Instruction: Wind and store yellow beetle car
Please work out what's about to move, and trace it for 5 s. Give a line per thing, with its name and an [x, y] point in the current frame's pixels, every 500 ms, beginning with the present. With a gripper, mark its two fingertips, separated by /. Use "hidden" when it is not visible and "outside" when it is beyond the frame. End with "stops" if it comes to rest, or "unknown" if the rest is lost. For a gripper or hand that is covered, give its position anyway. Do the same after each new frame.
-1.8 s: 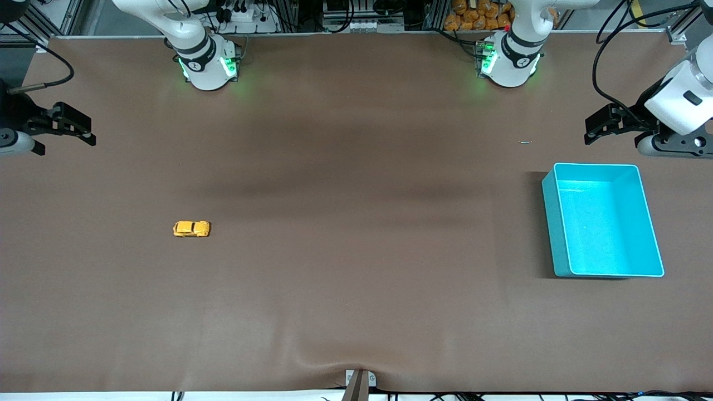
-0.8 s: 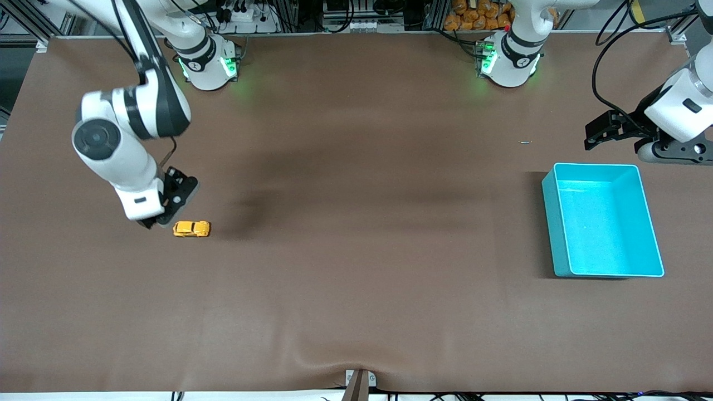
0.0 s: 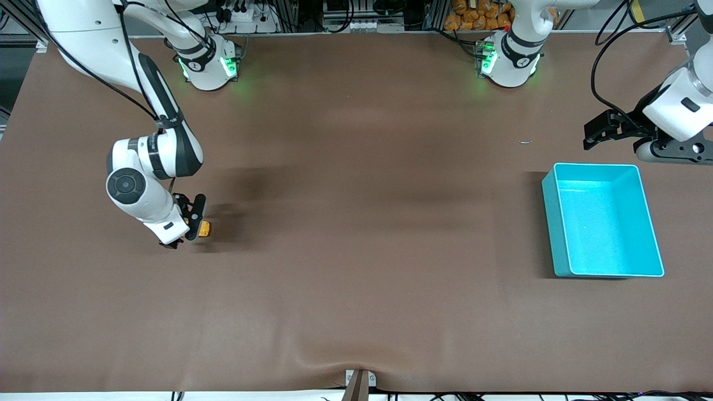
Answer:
yellow toy beetle car: [192, 228] [192, 228] [192, 228] [190, 228] [184, 228] [173, 228] [162, 228] [151, 228] [141, 228] [134, 228] [145, 228]
robot's right gripper: [179, 240]/[186, 214] [183, 238]/[189, 215] [187, 236]/[190, 220] [188, 235]/[190, 222] [180, 235]/[183, 222] [168, 235]/[171, 221] [158, 235]/[160, 221] [147, 235]/[150, 221] [136, 235]/[139, 221] [127, 234]/[131, 221] [123, 237]/[129, 218]

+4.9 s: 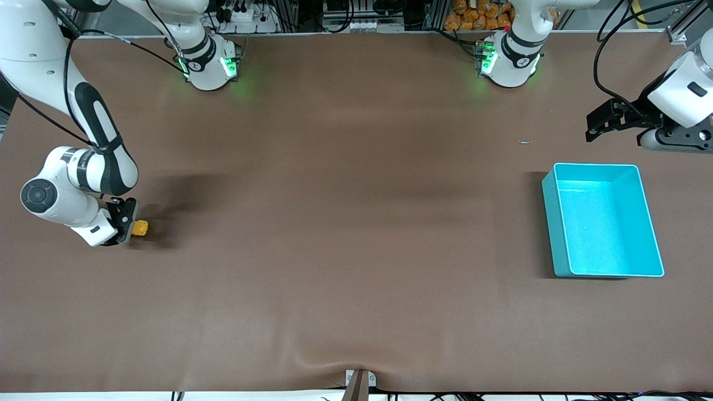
yellow toy beetle car: [130, 227] [212, 231] [365, 231] [438, 224] [510, 216] [524, 215] stops
robot's left gripper: [589, 138]/[636, 141] [589, 138]/[636, 141] [590, 138]/[637, 141] [590, 138]/[636, 141] [591, 139]/[637, 142] [603, 161]/[644, 155] [586, 190]/[618, 170] [579, 222]/[601, 196] [568, 226]/[579, 196] [549, 223]/[552, 192] [529, 225]/[529, 197]
robot's right gripper: [124, 235]/[128, 219] [122, 243]/[130, 216] [122, 243]/[130, 216] [117, 246]/[127, 218] [90, 262]/[106, 232] [48, 254]/[78, 223] [34, 224]/[74, 205] [28, 186]/[74, 177] [32, 168]/[79, 160] [34, 166]/[80, 158] [38, 161]/[84, 154]

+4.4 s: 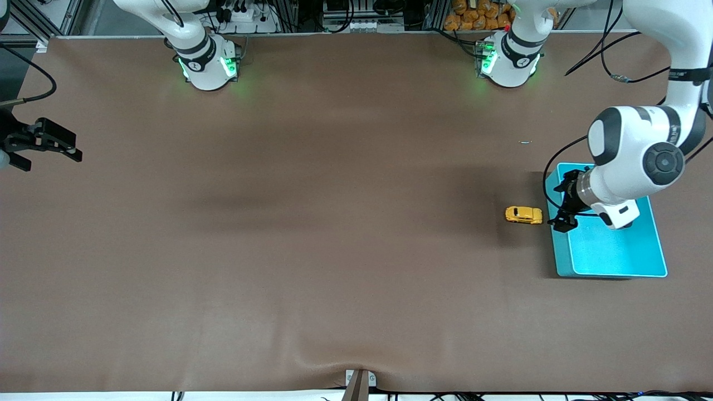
yellow toy beetle car: [524, 215] [524, 215] [524, 215] [526, 216] [534, 220] [542, 224] [548, 223] [553, 220] [567, 218] [587, 216] [616, 217]
robot's left gripper: [551, 222]/[556, 192] [531, 225]/[531, 196] [527, 227]/[527, 198] [522, 224]/[521, 205] [522, 226]/[521, 212] [542, 232]/[542, 216] [545, 230]/[547, 215] [550, 225]/[556, 210] [559, 221]/[568, 207] [578, 219]/[591, 208] [607, 218]/[622, 211]
robot's right gripper: [33, 166]/[80, 158] [37, 162]/[83, 155] [37, 160]/[83, 153] [32, 157]/[80, 151] [31, 159]/[79, 153] [29, 160]/[78, 154] [34, 162]/[83, 155] [37, 162]/[86, 155] [39, 163]/[88, 155] [45, 166]/[94, 158] [45, 166]/[94, 158]

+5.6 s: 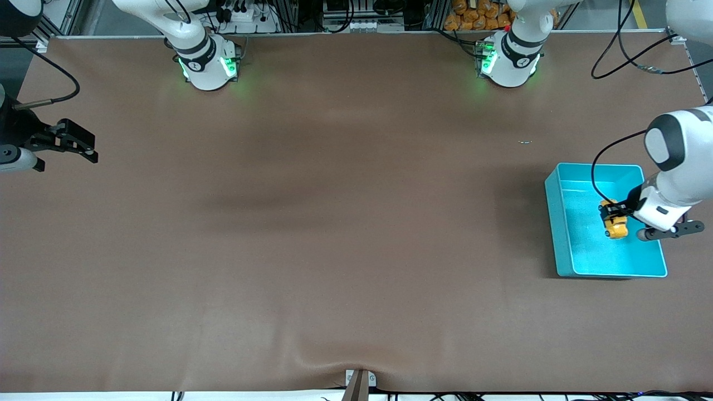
yellow toy beetle car: [614, 219] [605, 221] [598, 223] [592, 225] stops
robot's left gripper: [603, 218]/[619, 215] [595, 219]/[611, 218] [588, 221]/[603, 221] [582, 224]/[597, 223] [581, 224]/[595, 224] [581, 224]/[596, 223] [582, 224]/[597, 223] [582, 224]/[606, 223] [600, 217]/[633, 215] [608, 195]/[646, 196] [591, 182]/[633, 183]

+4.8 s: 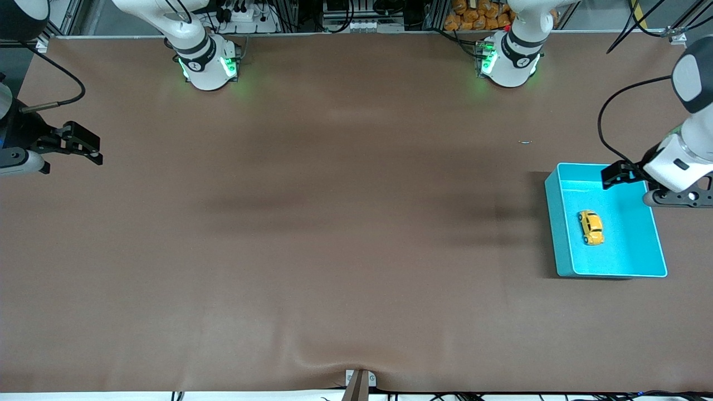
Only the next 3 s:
robot's left gripper: [605, 186]/[647, 187] [584, 167]/[627, 169] [591, 155]/[635, 158] [588, 145]/[634, 149] [589, 144]/[635, 148] [592, 145]/[638, 148] [609, 136]/[658, 139]
robot's right gripper: [51, 169]/[100, 161] [47, 166]/[95, 160] [32, 153]/[80, 148] [27, 135]/[75, 130] stops

